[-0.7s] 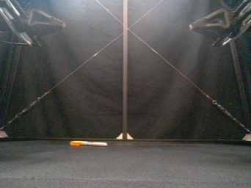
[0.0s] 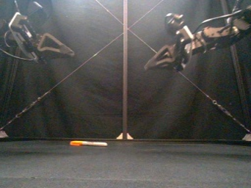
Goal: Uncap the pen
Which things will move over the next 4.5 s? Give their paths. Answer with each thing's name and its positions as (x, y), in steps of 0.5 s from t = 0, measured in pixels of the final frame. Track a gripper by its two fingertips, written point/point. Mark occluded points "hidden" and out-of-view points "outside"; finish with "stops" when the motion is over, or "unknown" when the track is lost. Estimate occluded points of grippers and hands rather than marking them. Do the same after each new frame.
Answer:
marker pen with orange cap: (89, 144) (89, 144) (89, 144) (89, 144) (96, 143) (94, 103) (90, 82) (88, 76) stops
robot's left gripper: (65, 53)/(65, 53) (67, 66)/(65, 60) (68, 68)/(65, 59) (68, 68)/(65, 59) (68, 68)/(65, 59) (69, 67)/(64, 56) (71, 69)/(66, 59) (70, 71)/(66, 60) (69, 75)/(65, 64) (68, 74)/(67, 68)
robot's right gripper: (147, 63)/(147, 63) (109, 96)/(113, 100) (93, 114)/(101, 118) (92, 130)/(100, 132) (99, 134)/(101, 134) (106, 87)/(107, 88) (103, 74)/(104, 75) (103, 68)/(103, 69) stops

